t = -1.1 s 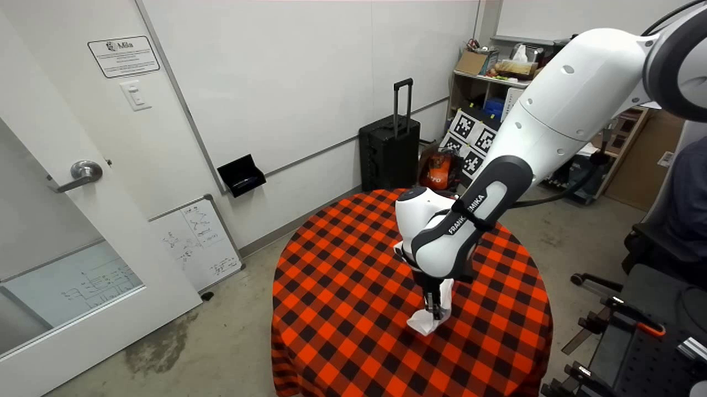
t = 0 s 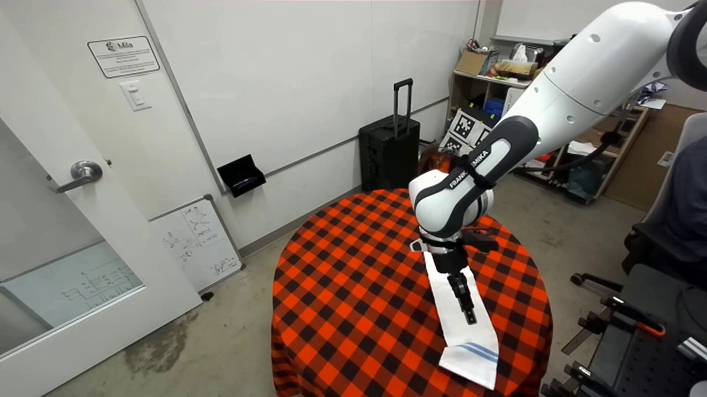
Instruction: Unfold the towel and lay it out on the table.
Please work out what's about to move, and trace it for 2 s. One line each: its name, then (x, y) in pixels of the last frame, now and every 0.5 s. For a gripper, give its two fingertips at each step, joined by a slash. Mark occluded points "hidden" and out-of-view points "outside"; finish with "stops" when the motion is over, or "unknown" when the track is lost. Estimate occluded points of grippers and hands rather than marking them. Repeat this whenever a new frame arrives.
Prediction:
gripper: (468, 310)/(473, 322) (460, 297)/(466, 313) (430, 243)/(426, 258) (455, 203)/(448, 218) (491, 169)/(475, 178)

